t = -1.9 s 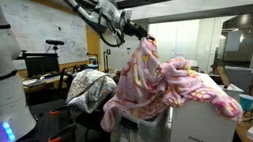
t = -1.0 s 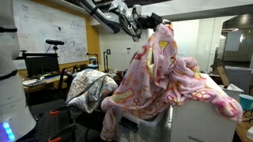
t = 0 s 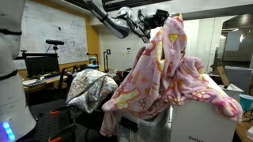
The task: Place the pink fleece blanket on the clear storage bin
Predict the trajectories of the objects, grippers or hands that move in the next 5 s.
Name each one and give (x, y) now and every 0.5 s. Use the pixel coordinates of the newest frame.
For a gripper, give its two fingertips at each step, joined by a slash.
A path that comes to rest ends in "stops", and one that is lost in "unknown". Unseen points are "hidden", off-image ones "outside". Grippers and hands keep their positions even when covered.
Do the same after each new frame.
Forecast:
pink fleece blanket: (166, 82) (165, 86) (164, 89) (163, 92) (164, 94) stops
gripper: (178, 16)/(178, 17) (177, 25)/(177, 29) (170, 37)/(167, 45) (161, 48)/(156, 52) (146, 45)/(140, 48) (139, 47)/(132, 50) (137, 59)/(129, 60) (138, 67)/(129, 67) (138, 69)/(128, 68) (132, 76)/(122, 74) (126, 84)/(114, 81)

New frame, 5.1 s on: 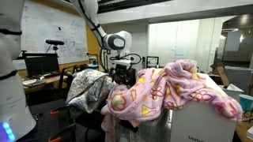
pink fleece blanket: (164, 96) (164, 96) (164, 96) (164, 96) (164, 96) (164, 96) (165, 95) (165, 93) (166, 91) (167, 87) (168, 81)
gripper: (125, 85)/(114, 82) (122, 90)/(110, 89) (120, 95)/(107, 95) (120, 97)/(108, 98) (121, 98)/(113, 99) (120, 98)/(118, 99) (125, 88)/(124, 88) (137, 76)/(136, 76) (152, 62)/(151, 62) (163, 47)/(162, 48) (175, 21)/(175, 22)

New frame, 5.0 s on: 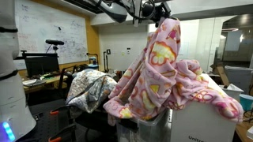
pink fleece blanket: (168, 81) (170, 76) (169, 83) (168, 88) (167, 89) (166, 90) (166, 93) (165, 96) (164, 99) stops
gripper: (175, 21)/(175, 22) (182, 3)/(182, 5) (170, 23)/(170, 24) (164, 39)/(164, 40) (165, 41)/(162, 45) (163, 39)/(156, 47) (158, 39)/(152, 44) (154, 44)/(147, 46) (147, 49)/(140, 49) (135, 54)/(129, 53) (127, 60)/(121, 58)

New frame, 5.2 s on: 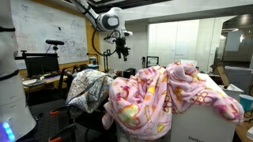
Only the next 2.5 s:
gripper: (126, 61)/(120, 58) (124, 58)/(118, 56) (123, 52)/(116, 51) (119, 50)/(112, 49) (115, 51)/(108, 49) (113, 46)/(106, 45)

